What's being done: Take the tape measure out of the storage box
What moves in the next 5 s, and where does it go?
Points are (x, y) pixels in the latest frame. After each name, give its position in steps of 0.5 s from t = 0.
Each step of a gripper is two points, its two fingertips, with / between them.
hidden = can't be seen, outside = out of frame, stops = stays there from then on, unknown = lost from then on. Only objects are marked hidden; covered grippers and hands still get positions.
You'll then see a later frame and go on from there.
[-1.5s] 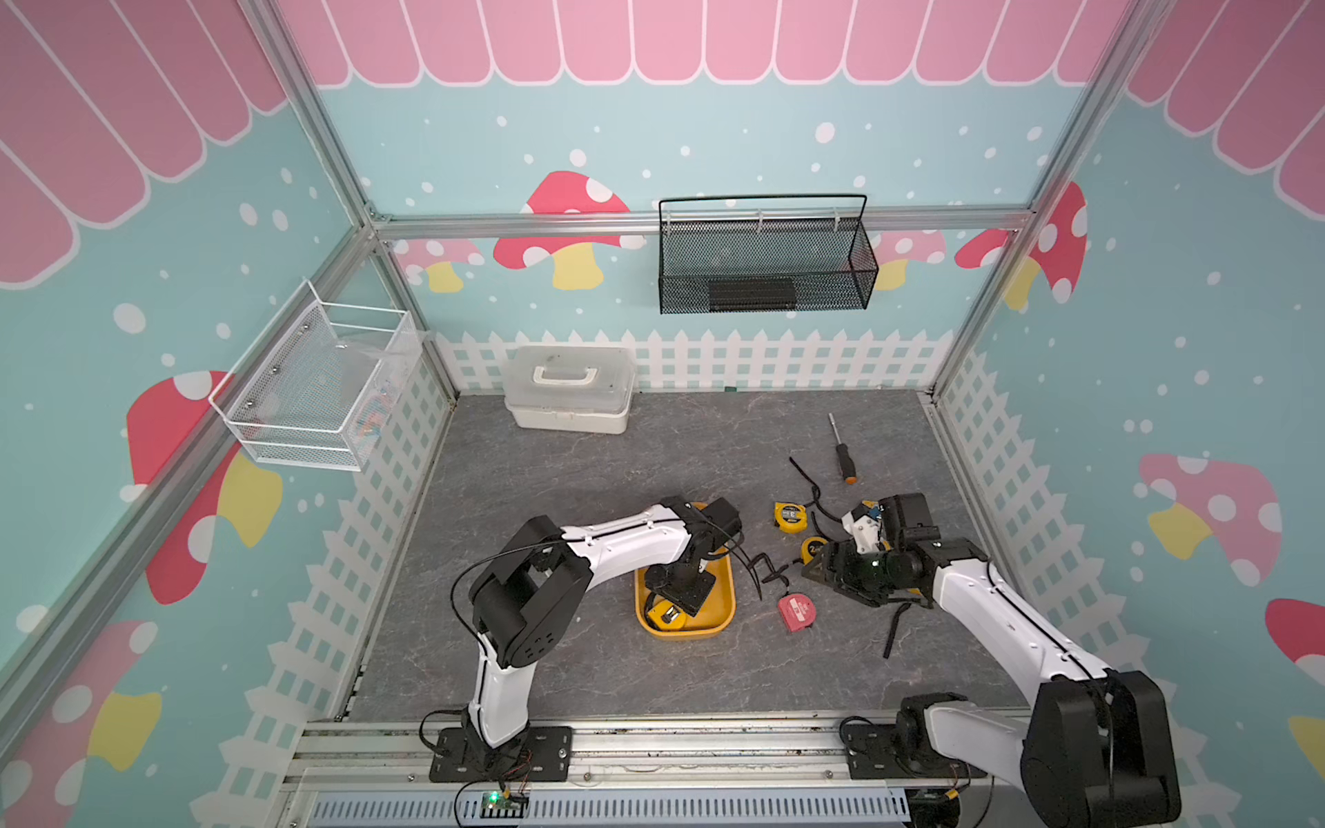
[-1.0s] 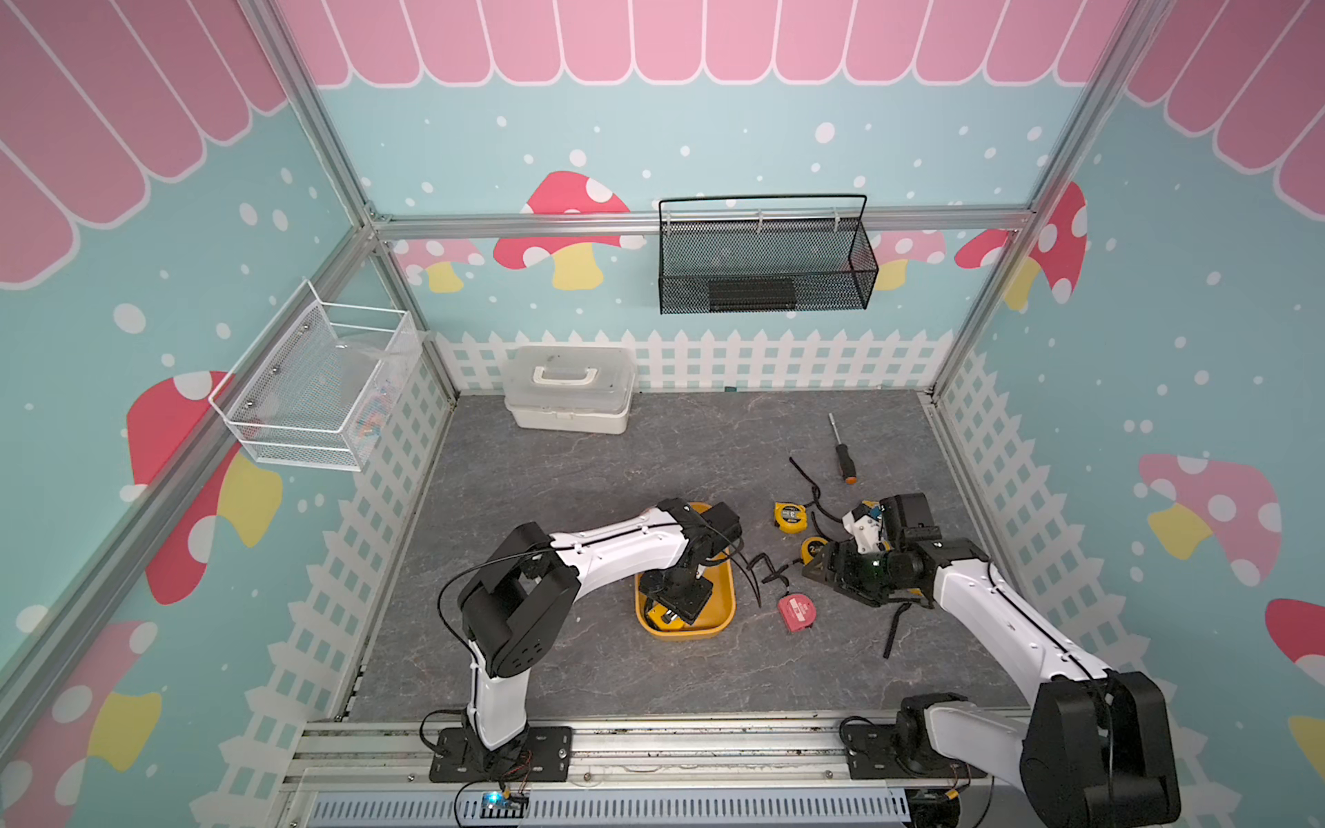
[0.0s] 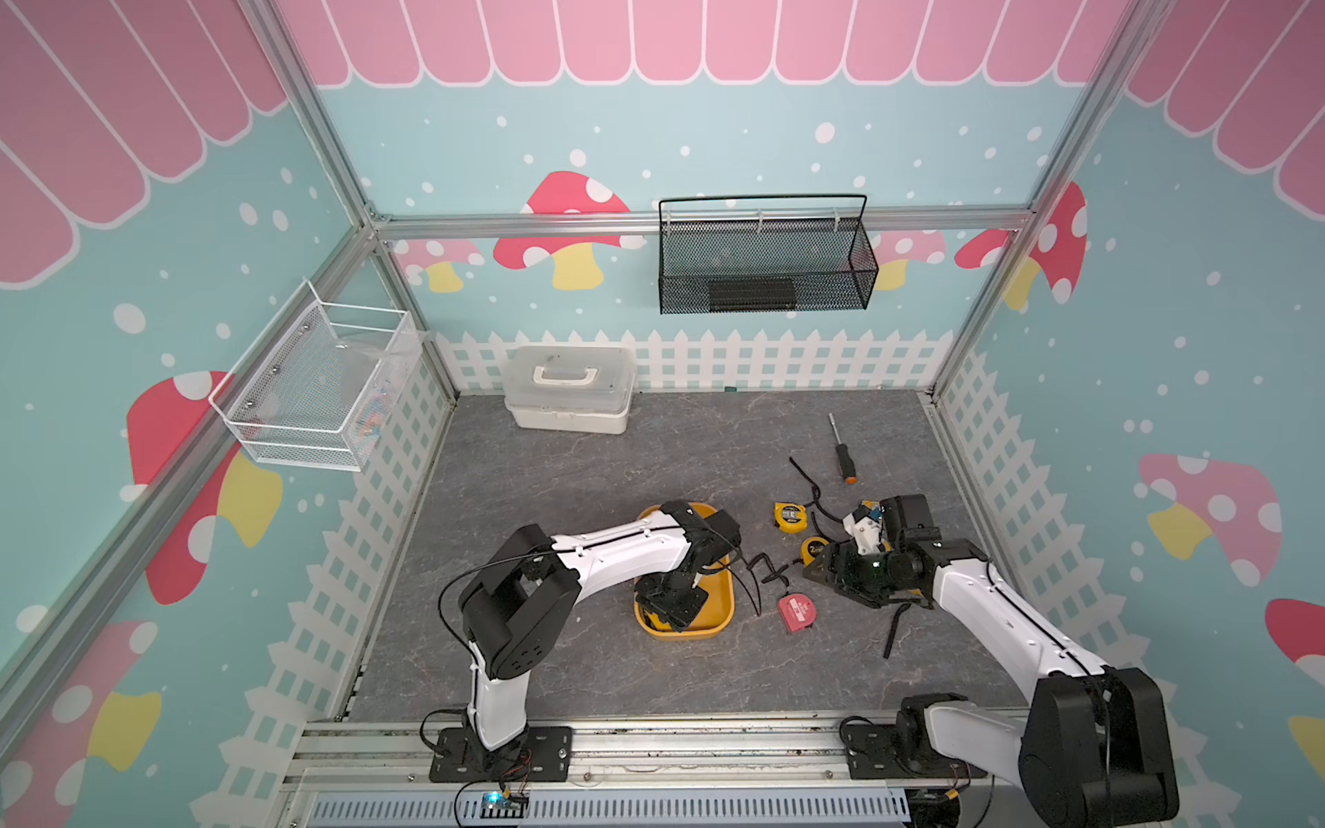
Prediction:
yellow tape measure: (665, 613) (666, 612) (667, 611) (666, 611) (665, 611) (666, 604) (678, 587) stops
robot's left gripper: (653, 613)/(675, 628) (673, 592)/(694, 606) (672, 574)/(697, 590) (653, 597)/(676, 615) (650, 605)/(671, 625) (657, 587)/(677, 608) (671, 567)/(692, 587) (671, 571)/(697, 593) stops

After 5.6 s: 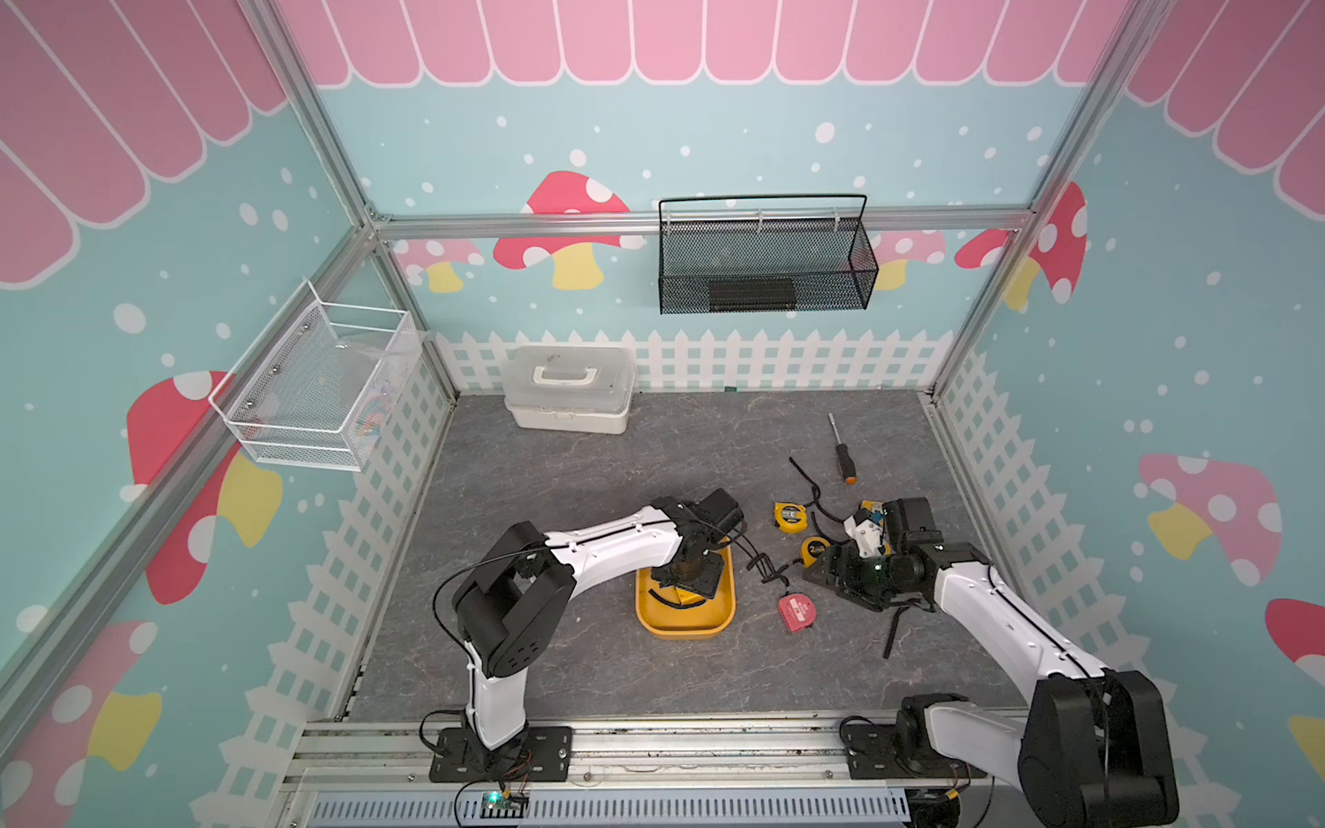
robot's left gripper: (674, 576)/(707, 587) (669, 575)/(698, 596) (679, 567)/(701, 595) (683, 572)/(701, 602) (686, 575)/(702, 600) (687, 566)/(703, 589) (694, 542)/(711, 564) (706, 529)/(726, 550) stops
robot's right gripper: (805, 575)/(835, 591) (805, 575)/(835, 591) (805, 574)/(835, 590) (805, 574)/(836, 590) (805, 573)/(836, 590) (805, 573)/(834, 588) (789, 538)/(810, 551) (751, 528)/(768, 539) (725, 516)/(740, 525) (714, 524)/(726, 532) (714, 526)/(724, 532)

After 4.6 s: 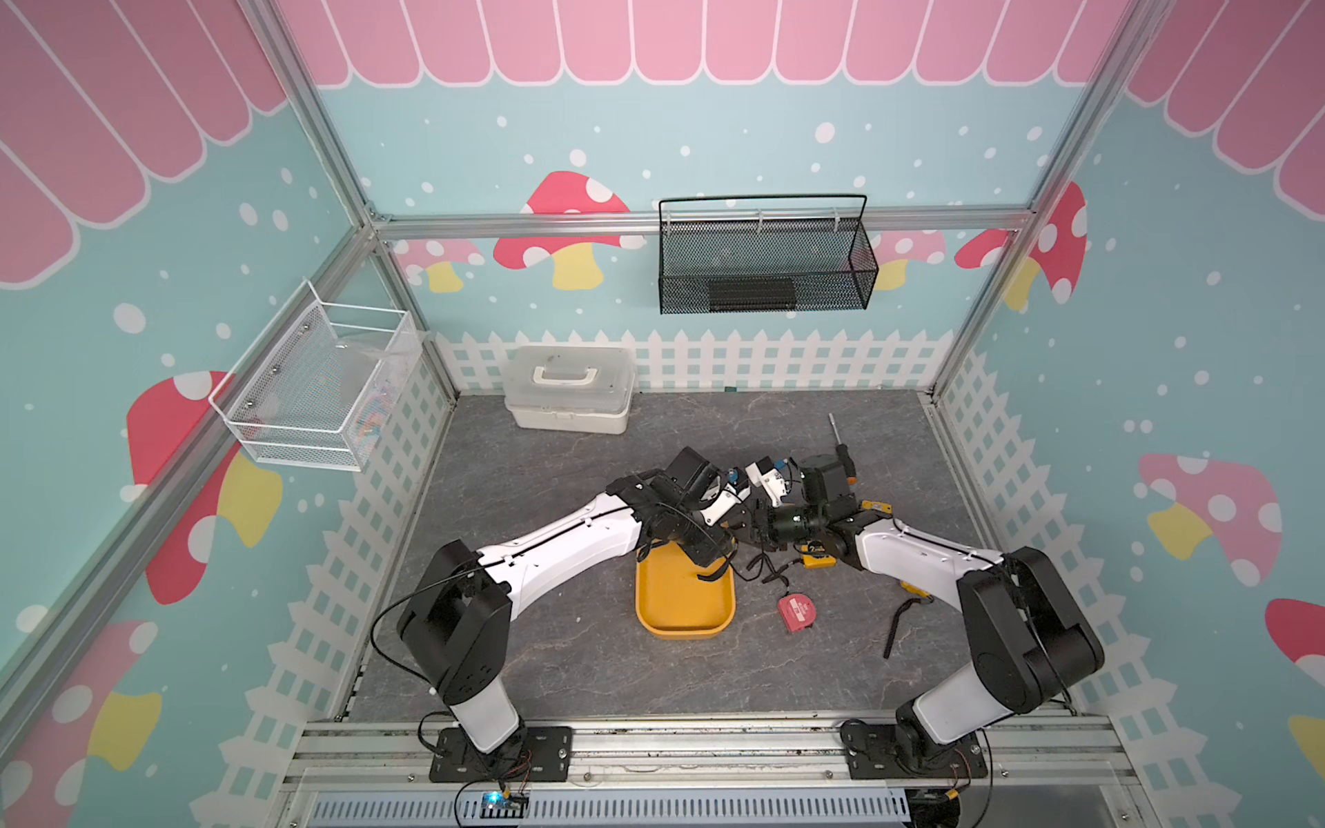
yellow tape measure: hidden hidden hidden hidden (776, 489) (811, 506) (835, 587) (848, 598) stops
robot's left gripper: (708, 529)/(727, 549) (709, 530)/(728, 550) (708, 529)/(729, 552) (689, 523)/(725, 560) (647, 494)/(692, 528) (642, 482)/(691, 507) (642, 482)/(689, 506) (645, 484)/(692, 509) (646, 485)/(692, 509) (643, 488)/(689, 512) (607, 479)/(658, 496)
robot's right gripper: (713, 525)/(725, 532) (715, 526)/(723, 532) (716, 528)/(721, 531) (716, 528)/(721, 531) (750, 484)/(755, 488) (824, 480)/(830, 484) (840, 577)/(847, 584) (856, 589)/(864, 598) (861, 588)/(868, 598) (862, 595)/(871, 606) (886, 560)/(898, 572)

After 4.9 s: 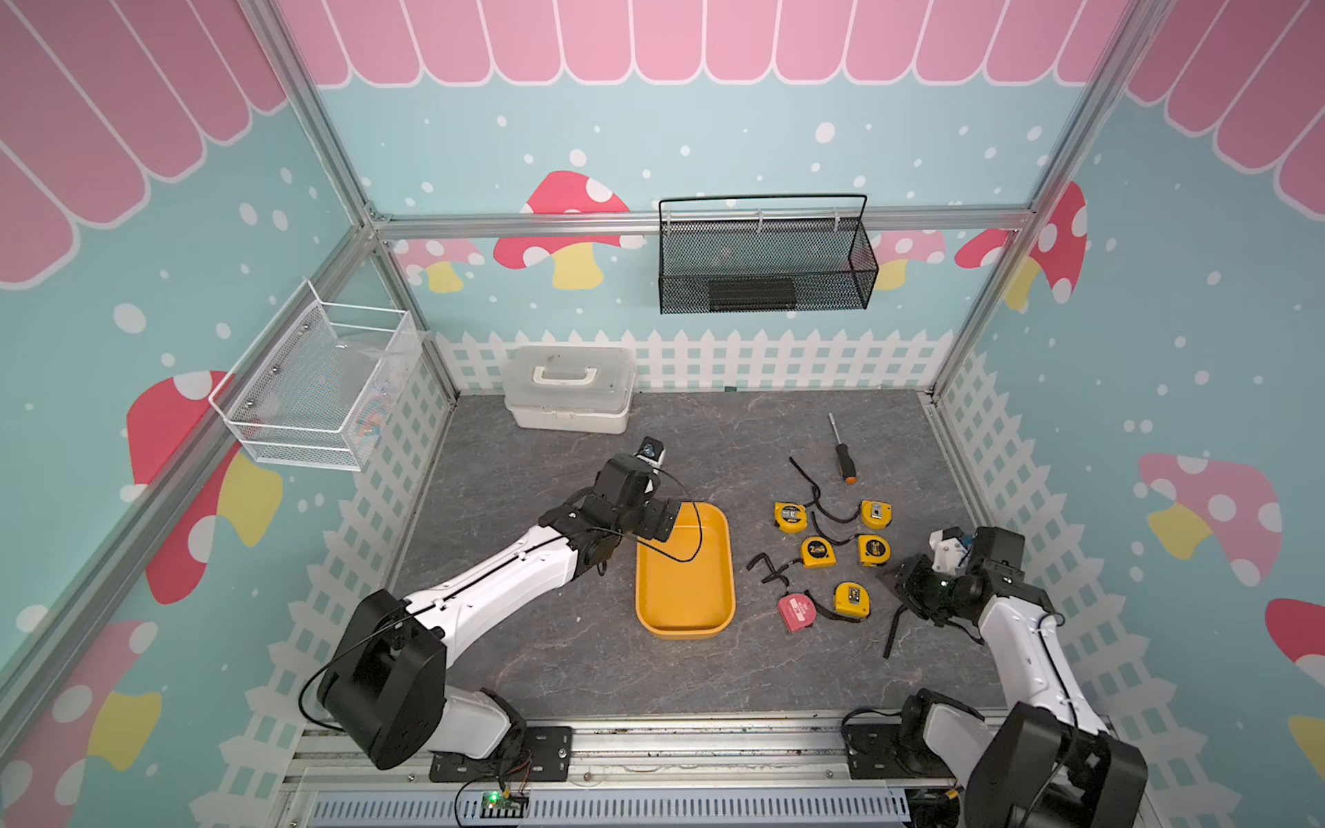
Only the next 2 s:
robot's left gripper: (623, 484)/(671, 505) (529, 485)/(584, 487) (508, 503)/(559, 495) (506, 497)/(557, 488) (500, 498)/(550, 489)
robot's right gripper: (878, 574)/(889, 586) (885, 544)/(909, 550) (844, 533)/(896, 528) (843, 507)/(895, 501) (844, 504)/(896, 498)

